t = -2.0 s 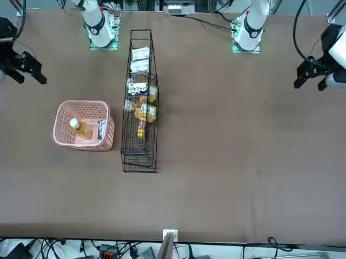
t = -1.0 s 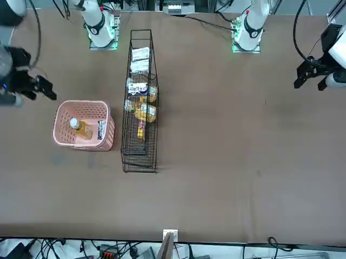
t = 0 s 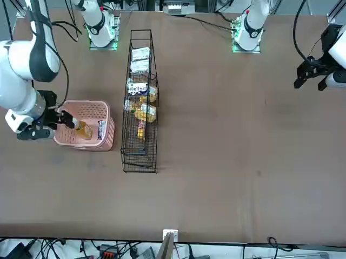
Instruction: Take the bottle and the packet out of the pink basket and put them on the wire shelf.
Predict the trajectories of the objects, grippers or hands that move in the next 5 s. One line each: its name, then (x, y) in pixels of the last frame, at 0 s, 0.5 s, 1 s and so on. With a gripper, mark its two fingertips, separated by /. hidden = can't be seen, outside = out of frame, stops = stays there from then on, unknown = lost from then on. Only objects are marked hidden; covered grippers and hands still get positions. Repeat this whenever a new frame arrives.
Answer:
left gripper: (72, 128)/(74, 123) (78, 130)/(79, 124) (80, 129)/(81, 123) (82, 128)/(83, 122) (82, 128)/(83, 122) (82, 128)/(84, 122) (82, 128)/(84, 122) (81, 128)/(84, 122) (81, 128)/(84, 123) (81, 128)/(84, 123) (77, 128)/(80, 122)

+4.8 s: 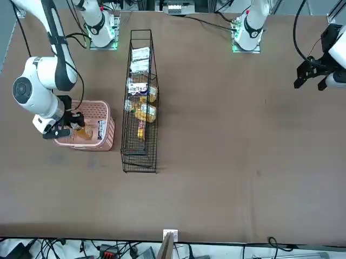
yellow drink bottle with white cap: (82, 130) (76, 129) (66, 121) (62, 120) (68, 120) (82, 118) (96, 119) (106, 123) (115, 127) (124, 128) (129, 129)
left gripper: (81, 128)/(83, 123) (74, 127)/(77, 121) (62, 118)/(66, 113) (56, 116)/(61, 110) (60, 115)/(66, 108) (73, 115)/(79, 107) (85, 117)/(91, 107) (95, 124)/(100, 112) (104, 129)/(109, 117) (113, 130)/(117, 119) (119, 131)/(122, 121)

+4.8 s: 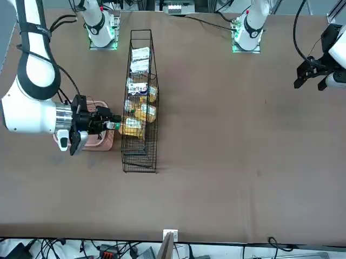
yellow drink bottle with white cap: (128, 127) (130, 130) (131, 133) (133, 134) (136, 135) (137, 136) (139, 137) stops
left gripper: (117, 129)/(121, 119) (120, 132)/(124, 123) (123, 135)/(126, 126) (126, 136)/(129, 128) (128, 137)/(131, 129) (129, 138)/(133, 130) (130, 139)/(134, 130) (130, 140)/(134, 129) (123, 140)/(127, 131) (108, 137)/(112, 129) (93, 133)/(97, 128)

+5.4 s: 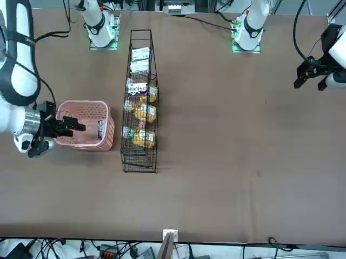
left gripper: (82, 131)/(85, 127) (88, 131)/(91, 127) (95, 132)/(97, 128) (101, 132)/(103, 128) (102, 131)/(104, 126) (103, 129)/(104, 124) stops

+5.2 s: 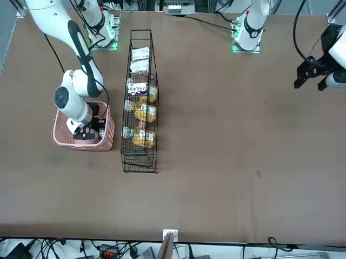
white and dark blue snack packet: (102, 129) (101, 129) (100, 128) (93, 126) (85, 124) (76, 120) (86, 115) (99, 107) (109, 100) (115, 97) (122, 99)
left gripper: (103, 127)/(104, 125) (103, 127)/(104, 125) (102, 127)/(104, 125) (97, 127)/(99, 124) (89, 125)/(91, 122) (81, 121)/(84, 118) (91, 114)/(94, 111) (103, 105)/(107, 102) (111, 101)/(115, 96) (113, 101)/(118, 97) (119, 105)/(123, 101)

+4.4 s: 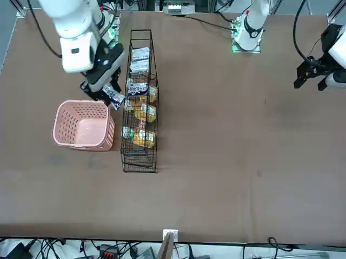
white and dark blue snack packet: (114, 96) (121, 99) (128, 101) (132, 104) (136, 108) (137, 112) (137, 113) (137, 114) stops
left gripper: (112, 100)/(116, 96) (118, 104)/(121, 100) (124, 109)/(127, 104) (128, 113)/(130, 108) (131, 117)/(134, 112) (134, 120)/(136, 115) (135, 122)/(137, 117) (134, 125)/(137, 117) (133, 128)/(137, 118) (129, 131)/(133, 126) (108, 124)/(112, 119)

